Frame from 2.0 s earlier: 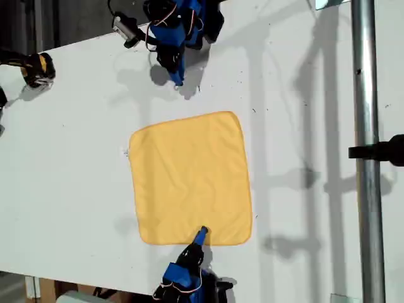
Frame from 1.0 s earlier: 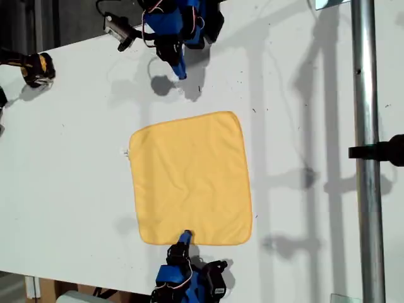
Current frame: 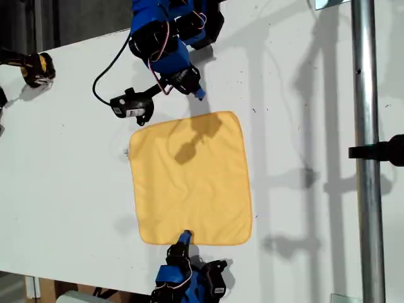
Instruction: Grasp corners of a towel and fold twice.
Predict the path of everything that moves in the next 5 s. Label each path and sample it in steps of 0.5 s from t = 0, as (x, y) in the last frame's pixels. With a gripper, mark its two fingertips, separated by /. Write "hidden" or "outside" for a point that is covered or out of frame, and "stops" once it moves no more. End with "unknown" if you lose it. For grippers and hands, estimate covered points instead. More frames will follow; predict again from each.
robot's left gripper: (188, 230)/(188, 230) (188, 230)/(188, 230) (188, 230)/(188, 230) (188, 230)/(188, 230) (188, 230)/(188, 230) (188, 230)/(188, 230) (188, 230)/(188, 230) (188, 230)/(188, 230) (187, 228)/(187, 229) (190, 233)/(190, 233) (211, 227)/(211, 228)
robot's right gripper: (196, 95)/(196, 95) (200, 100)/(200, 101) (201, 101)/(221, 111) (208, 109)/(227, 122) (217, 112)/(235, 124) (218, 114)/(236, 125) (215, 113)/(232, 124) (216, 115)/(223, 119) (216, 115)/(216, 115) stops

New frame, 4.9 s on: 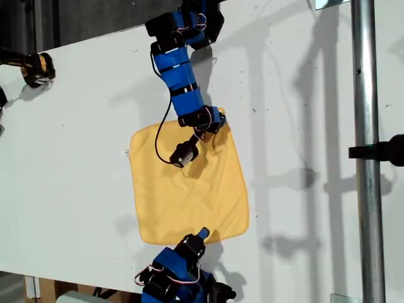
yellow towel: (188, 180) (188, 180) (188, 180) (188, 180) (188, 180) (188, 180) (188, 180) (187, 180) (191, 178) (201, 176) (190, 177)
robot's left gripper: (207, 229)/(207, 229) (225, 226)/(225, 226) (220, 232)/(212, 240) (221, 235)/(212, 248) (230, 235)/(220, 248) (236, 230)/(226, 243) (236, 228)/(228, 241) (237, 223)/(236, 225) (241, 223)/(240, 224) (255, 227)/(254, 228) (209, 227)/(209, 228)
robot's right gripper: (216, 116)/(216, 116) (216, 116)/(217, 116) (217, 116)/(217, 116) (217, 116)/(217, 116) (217, 116)/(217, 116) (217, 116)/(217, 116) (217, 116)/(217, 116) (217, 116)/(218, 116) (222, 112)/(222, 113) (243, 110)/(243, 110) (194, 120)/(194, 120)

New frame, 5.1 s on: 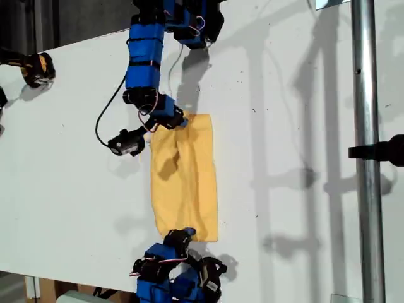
yellow towel: (185, 177) (173, 179) (168, 179) (172, 179) stops
robot's left gripper: (195, 228)/(195, 228) (165, 228)/(165, 228) (160, 231)/(160, 231) (175, 231)/(175, 231) (181, 231)/(181, 231) (180, 235)/(181, 251) (174, 234)/(176, 242) (193, 225)/(191, 229) (195, 226)/(195, 226) stops
robot's right gripper: (180, 120)/(180, 120) (139, 126)/(139, 126) (138, 126)/(138, 126) (168, 119)/(168, 119) (174, 116)/(174, 117) (169, 103)/(178, 122) (156, 80)/(157, 102) (171, 72)/(169, 92) (166, 89)/(164, 108) (164, 115)/(164, 134) (169, 138)/(170, 145)

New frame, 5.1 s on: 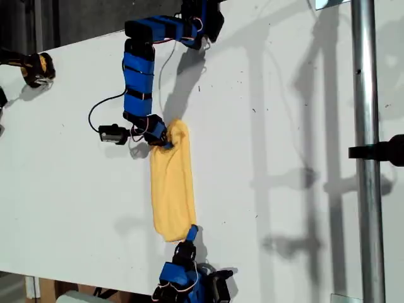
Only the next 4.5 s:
yellow towel: (172, 181) (176, 144) (180, 129) (180, 139) (180, 145) (180, 149) stops
robot's right gripper: (169, 138)/(169, 140) (170, 97)/(170, 98) (177, 76)/(177, 77) (164, 133)/(164, 134) (171, 148)/(172, 149) (155, 161)/(157, 182) (157, 93)/(158, 94) (193, 75)/(193, 75) (205, 70)/(205, 75) (208, 70)/(209, 74)

